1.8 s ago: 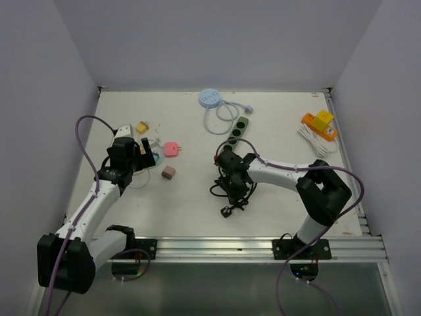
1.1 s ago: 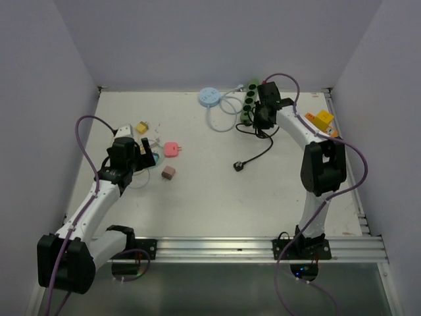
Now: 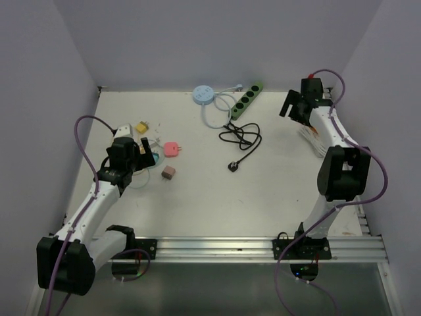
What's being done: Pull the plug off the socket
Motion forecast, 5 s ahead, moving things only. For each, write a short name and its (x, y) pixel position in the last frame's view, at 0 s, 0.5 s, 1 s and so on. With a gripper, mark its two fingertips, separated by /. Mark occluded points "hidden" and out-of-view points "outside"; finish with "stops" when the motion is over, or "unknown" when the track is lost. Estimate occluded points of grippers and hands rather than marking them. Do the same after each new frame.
orange power strip: (319, 127) (319, 127) (318, 128) (313, 132) (298, 143) (268, 175) (264, 180) (264, 180) (257, 179) (235, 178) (222, 179)
yellow cube plug: hidden hidden hidden hidden (303, 136) (273, 166) hidden (266, 173) (258, 172) (235, 171) (221, 172)
robot's left gripper: (129, 162)/(151, 156) (129, 161)/(151, 155) (129, 161)/(152, 156) (130, 160)/(152, 155) (130, 160)/(152, 155) (130, 160)/(152, 155) (133, 160)/(155, 156) (137, 161)/(159, 158) (137, 161)/(159, 158) (139, 161)/(161, 159) (159, 160)/(181, 156)
robot's right gripper: (284, 116)/(302, 122) (304, 130)/(322, 137) (305, 139)/(318, 144) (290, 144)/(297, 146) (253, 166)/(258, 167) (217, 200)/(222, 199) (206, 187)/(222, 181) (259, 164)/(281, 168) (255, 169)/(270, 172) (218, 173)/(232, 171) (201, 167)/(223, 164)

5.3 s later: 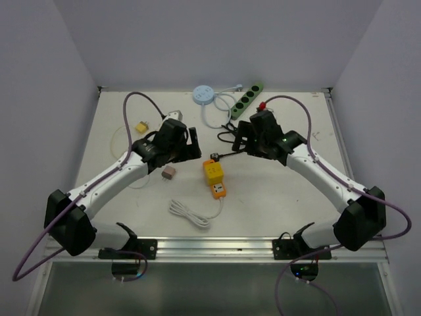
orange power strip: (214, 179) (214, 179) (210, 179) (203, 178) (210, 170) (209, 166) (206, 163) (205, 160) (212, 156) (219, 156) (218, 156)
yellow cube plug: (213, 173) (214, 174) (209, 173) (200, 172) (205, 167) (203, 164) (200, 161) (199, 158) (203, 155) (210, 153) (210, 154)
robot's left gripper: (178, 157)/(200, 153) (204, 171)/(226, 170) (208, 171)/(223, 170) (193, 170)/(208, 167) (199, 163)/(212, 160) (197, 161)/(210, 157) (190, 161)/(202, 157) (187, 156)/(198, 152) (189, 153)/(203, 148) (191, 155)/(208, 150) (202, 158)/(216, 155)
robot's right gripper: (232, 148)/(254, 153) (244, 167)/(264, 174) (237, 172)/(255, 179) (223, 172)/(237, 177) (209, 177)/(222, 179) (206, 179)/(211, 180) (204, 177)/(208, 177) (203, 172)/(207, 172) (206, 168)/(211, 168) (214, 169)/(219, 170) (213, 169)/(218, 170)

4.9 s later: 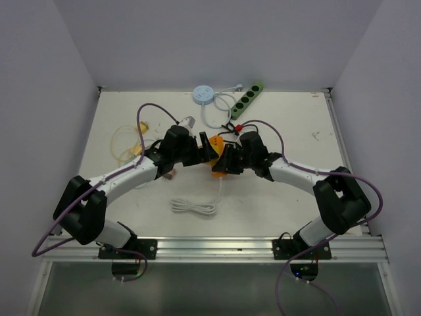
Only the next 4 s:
orange power strip: (218, 156) (222, 160) (241, 161) (249, 139) (268, 126) (269, 117) (265, 122) stops
yellow cube plug: (210, 154) (205, 151) (185, 132) (164, 145) (156, 161) (156, 171) (155, 181) stops
robot's left gripper: (201, 159)/(218, 155) (201, 159)/(213, 156) (180, 135)/(192, 131) (156, 151)/(170, 147) (150, 162)/(164, 158) (146, 166)/(164, 162) (131, 150)/(155, 143) (87, 125)/(115, 112) (40, 112)/(73, 92)
robot's right gripper: (213, 169)/(218, 170) (216, 173)/(221, 174) (234, 172)/(240, 173) (243, 152)/(248, 154) (268, 139)/(273, 142) (260, 125)/(264, 129) (258, 125)/(273, 136) (290, 103)/(312, 112) (341, 85)/(372, 96)

